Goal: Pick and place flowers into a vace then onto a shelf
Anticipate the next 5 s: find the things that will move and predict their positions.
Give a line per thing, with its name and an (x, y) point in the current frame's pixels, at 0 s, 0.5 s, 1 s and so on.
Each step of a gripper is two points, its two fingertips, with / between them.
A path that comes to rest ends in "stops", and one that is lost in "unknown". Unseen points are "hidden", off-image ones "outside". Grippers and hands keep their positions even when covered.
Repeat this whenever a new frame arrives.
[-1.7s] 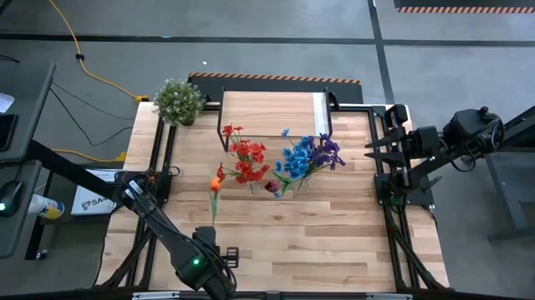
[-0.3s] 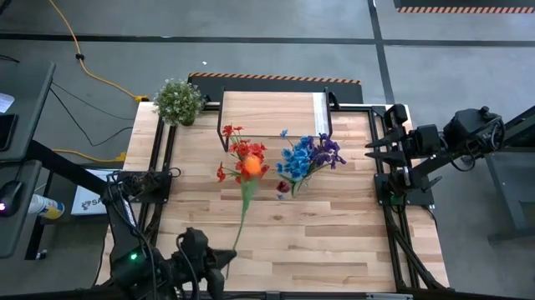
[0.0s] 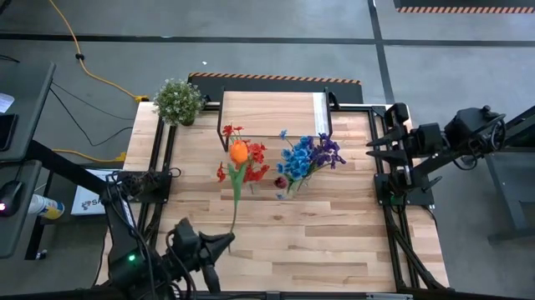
orange tulip: (237, 191) (250, 173) (247, 145) (227, 114) (205, 100) (193, 109) (194, 112) (194, 116) (193, 122) (199, 129) (206, 135)
robot's left gripper: (233, 234)/(234, 236) (243, 198)/(244, 199) (243, 166)/(245, 168) (224, 145)/(226, 147) (205, 130)/(206, 132) (203, 141)/(204, 143) (209, 147)/(210, 148) (208, 139)/(209, 140) (209, 145)/(210, 146) (216, 151)/(217, 151) (228, 156)/(229, 156)
robot's right gripper: (366, 152)/(365, 147) (364, 153)/(363, 148) (364, 154)/(362, 148) (363, 153)/(362, 147) (362, 154)/(361, 148) (350, 147)/(350, 141) (338, 152)/(338, 147) (335, 154)/(335, 148) stops

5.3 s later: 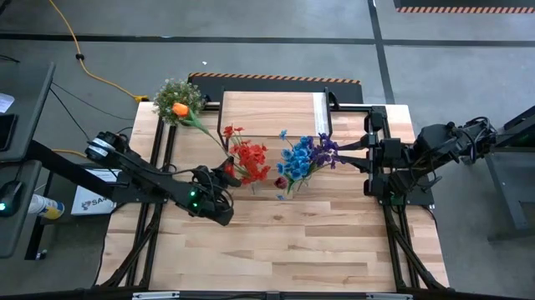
orange tulip: (211, 138) (213, 137) (217, 138) (220, 139) (223, 142) (229, 144) (235, 147) (237, 155) (241, 164) (241, 168) (240, 169)
robot's left gripper: (232, 157)/(233, 157) (236, 157)/(237, 157) (237, 160)/(238, 160) (238, 161)/(240, 162) (241, 164)/(242, 164) (244, 167)/(245, 167) (247, 170)/(248, 171) (248, 174)/(251, 175) (245, 174)/(251, 177) (241, 175)/(249, 179) (239, 178)/(247, 184)

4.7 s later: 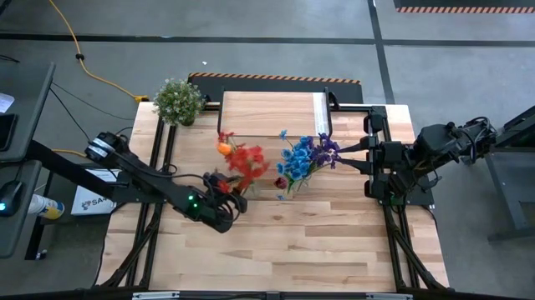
robot's left gripper: (239, 176)/(247, 182) (238, 182)/(246, 188) (234, 195)/(241, 201) (229, 204)/(236, 209) (226, 219)/(233, 223) (235, 200)/(241, 204) (242, 196)/(249, 201) (243, 192)/(251, 198) (243, 189)/(251, 195) (246, 195)/(253, 201) (244, 193)/(255, 203)

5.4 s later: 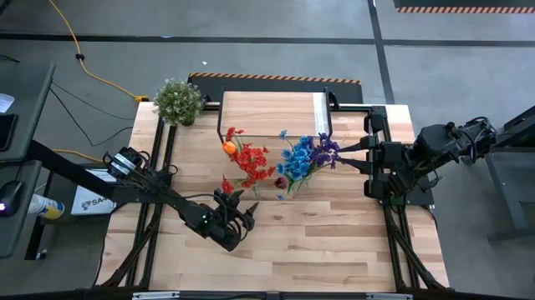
orange tulip: (242, 169) (242, 169) (242, 169) (242, 169) (242, 169) (241, 169) (240, 169) (239, 168) (238, 166) (225, 160) (207, 142)
glass vase with red flowers: (249, 168) (249, 168) (249, 168) (249, 168) (249, 168) (249, 168) (248, 167) (247, 166) (247, 163) (235, 153) (216, 133)
robot's left gripper: (243, 191)/(259, 204) (244, 185)/(258, 198) (245, 175)/(260, 186) (247, 175)/(262, 186) (246, 174)/(261, 185) (246, 174)/(261, 184) (249, 174)/(262, 182) (251, 175)/(260, 181) (253, 168)/(263, 175) (241, 154)/(251, 161) (227, 134)/(239, 140)
robot's right gripper: (335, 158)/(335, 152) (335, 158)/(335, 152) (335, 158)/(335, 152) (335, 158)/(335, 152) (335, 158)/(335, 152) (335, 158)/(335, 152) (335, 158)/(335, 152) (335, 158)/(335, 152) (334, 156)/(334, 151) (336, 153)/(337, 147) (343, 144)/(343, 138)

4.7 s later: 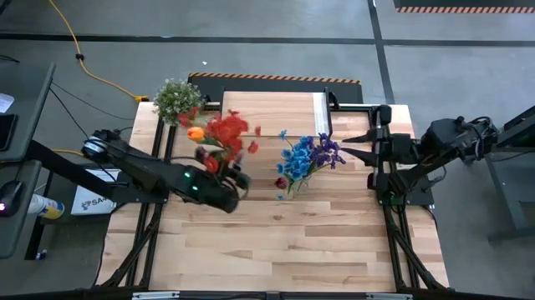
orange tulip: (214, 155) (201, 130) (199, 105) (197, 81) (217, 80) (219, 80) (222, 80) (226, 83) (224, 87) stops
glass vase with red flowers: (225, 148) (208, 121) (206, 97) (203, 73) (223, 73) (225, 73) (228, 74) (231, 78) (229, 81) stops
robot's left gripper: (234, 146)/(245, 153) (223, 122)/(235, 127) (218, 101)/(230, 103) (222, 86)/(234, 88) (234, 88)/(245, 90) (235, 89)/(246, 92) (235, 87)/(247, 88) (235, 89)/(246, 91) (235, 93)/(246, 94) (237, 95)/(248, 96) (233, 98)/(252, 100)

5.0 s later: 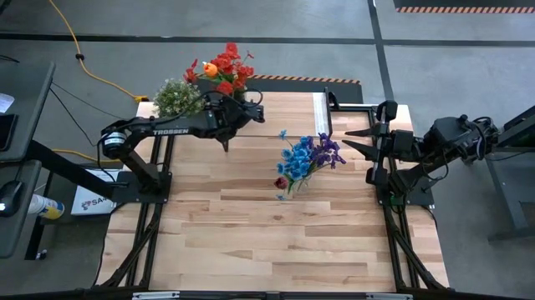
robot's left gripper: (233, 98)/(253, 100) (232, 99)/(253, 102) (233, 104)/(254, 108) (231, 117)/(251, 126) (228, 132)/(246, 147) (228, 147)/(245, 166) (228, 150)/(244, 169) (227, 152)/(241, 171) (225, 150)/(241, 169) (224, 152)/(242, 166) (225, 159)/(241, 174)
robot's right gripper: (343, 140)/(343, 134) (343, 140)/(343, 134) (343, 140)/(344, 134) (343, 140)/(344, 134) (342, 141)/(343, 135) (352, 153)/(353, 148) (372, 159)/(373, 156) (359, 184)/(360, 181) (347, 190)/(348, 188) (335, 189)/(336, 187) (328, 185)/(329, 184)

